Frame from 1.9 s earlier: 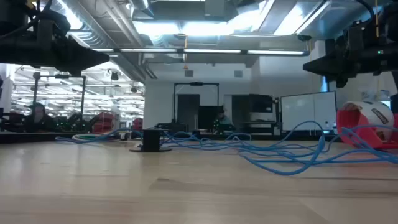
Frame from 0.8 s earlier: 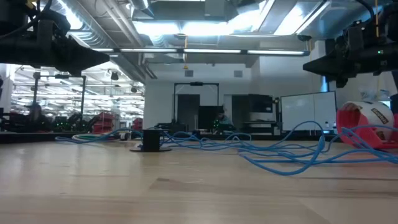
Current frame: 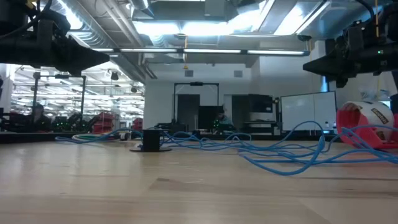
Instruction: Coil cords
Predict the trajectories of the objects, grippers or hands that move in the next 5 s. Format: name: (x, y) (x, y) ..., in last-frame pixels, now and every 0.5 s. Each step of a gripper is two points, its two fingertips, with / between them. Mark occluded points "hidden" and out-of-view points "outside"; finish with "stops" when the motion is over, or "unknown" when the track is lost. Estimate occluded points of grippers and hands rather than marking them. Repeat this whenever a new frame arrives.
black spool: (151, 141) (151, 141) (151, 141) (151, 141) (151, 141) (151, 141) (151, 141) (151, 141) (169, 140) (178, 140) (179, 141)
robot's left gripper: (110, 60)/(110, 60) (110, 60)/(110, 60) (110, 60)/(110, 60) (110, 60)/(110, 60) (110, 37)/(110, 37) (140, 36)/(140, 36) (136, 69)/(136, 68) (122, 115)/(122, 115) (146, 133)/(146, 133) (159, 130)/(159, 130) (149, 128)/(149, 127)
robot's right gripper: (302, 70)/(302, 71) (302, 70)/(302, 71) (302, 70)/(302, 71) (302, 68)/(302, 69) (304, 49)/(304, 50) (298, 27)/(297, 28) (276, 21)/(273, 26) (249, 56)/(244, 59) (231, 97)/(225, 94) (221, 101)/(213, 96) (204, 124)/(199, 108)

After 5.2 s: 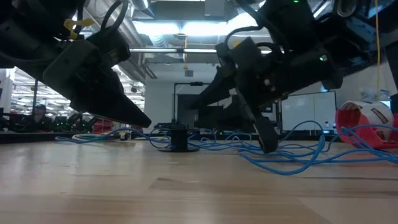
black spool: (179, 141) (180, 141) (181, 141) (182, 141) (175, 135) (172, 128) (189, 112) (198, 103) (198, 103) (198, 103) (193, 97)
robot's left gripper: (148, 126)/(148, 126) (147, 126)/(147, 126) (146, 127)/(146, 127) (146, 126)/(146, 126) (146, 126)/(146, 126) (146, 126)/(146, 125) (176, 18)/(176, 17) (191, 41)/(191, 40) (171, 75)/(172, 73) (180, 80)/(183, 75) (182, 83)/(184, 80)
robot's right gripper: (197, 131)/(191, 115) (187, 128)/(182, 113) (202, 120)/(193, 106) (203, 140)/(195, 127) (189, 134)/(184, 122) (188, 122)/(188, 121) (208, 86)/(208, 85) (215, 97)/(215, 97) (213, 96)/(213, 96) (213, 95)/(213, 95) (211, 93)/(210, 92)

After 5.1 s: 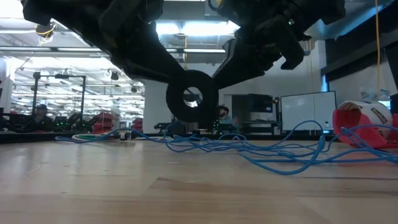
black spool: (192, 96) (190, 89) (197, 54) (204, 18) (205, 12) (205, 11) hidden hidden hidden hidden (183, 1)
robot's left gripper: (182, 83)/(184, 80) (183, 81)/(183, 81) (185, 37)/(186, 37) (195, 13)/(195, 13) (195, 7)/(196, 7) (195, 5)/(196, 5) outside outside outside outside outside
robot's right gripper: (208, 89)/(208, 89) (207, 88)/(207, 88) (272, 43)/(266, 46) (247, 58)/(250, 57) (218, 90)/(219, 85) (206, 82)/(206, 78) (219, 91)/(219, 89) (262, 106)/(261, 104) (270, 93)/(265, 89) (217, 47)/(217, 43) (193, 56)/(196, 56)

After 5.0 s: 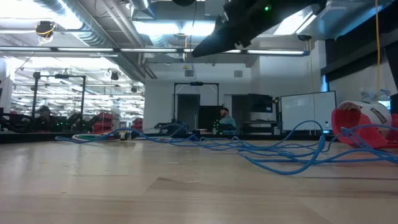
black spool: (183, 1) (183, 1) (183, 1) (184, 0) (189, 5) (189, 10) stops
robot's left gripper: outside outside outside outside outside (180, 4)/(181, 4) stops
robot's right gripper: (193, 56)/(196, 56) (184, 56)/(187, 58) (184, 52)/(184, 52) (182, 48)/(182, 48) (173, 12)/(173, 12) (176, 9)/(177, 10) (218, 69)/(220, 69) (189, 72)/(194, 80) (178, 84)/(184, 89) (183, 76)/(188, 80) (181, 96)/(187, 98)

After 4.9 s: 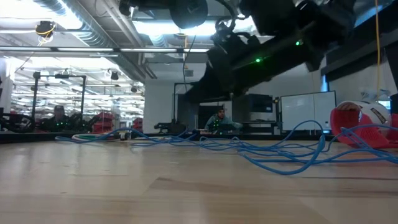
black spool: (189, 11) (189, 11) (190, 14) (188, 21) (187, 22) (186, 13) (185, 5) (187, 1) (190, 1) (194, 0) (194, 1)
robot's left gripper: (180, 4)/(181, 3) (180, 4)/(181, 3) (181, 7)/(181, 7) (180, 14)/(180, 13) (180, 16)/(180, 16) (178, 18)/(179, 17) outside outside outside outside outside
robot's right gripper: (183, 97)/(190, 99) (184, 96)/(185, 96) (181, 64)/(181, 64) (184, 48)/(184, 48) (199, 18)/(199, 18) (216, 9)/(216, 9) (223, 44)/(223, 44) (201, 48)/(201, 48) (218, 22)/(216, 27) outside outside

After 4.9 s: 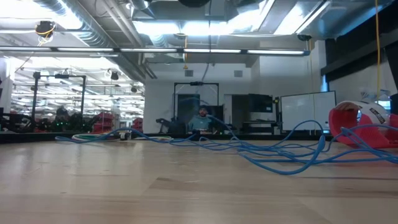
black spool: (194, 1) (193, 1) (200, 1) (226, 1) (228, 2) (228, 2) (229, 2) (230, 4) hidden hidden hidden
blue cord: (267, 139) (267, 139) (267, 139) (271, 138) (271, 138) (271, 138) (271, 138) (275, 137) (269, 134) (269, 137) (269, 141)
robot's left gripper: outside outside outside (194, 25)/(197, 20) (199, 75)/(202, 76) (202, 89)/(205, 88) (202, 97)/(204, 97) (209, 31)/(209, 31) (182, 54)/(181, 55) (163, 71)/(155, 81) (114, 88)/(111, 93)

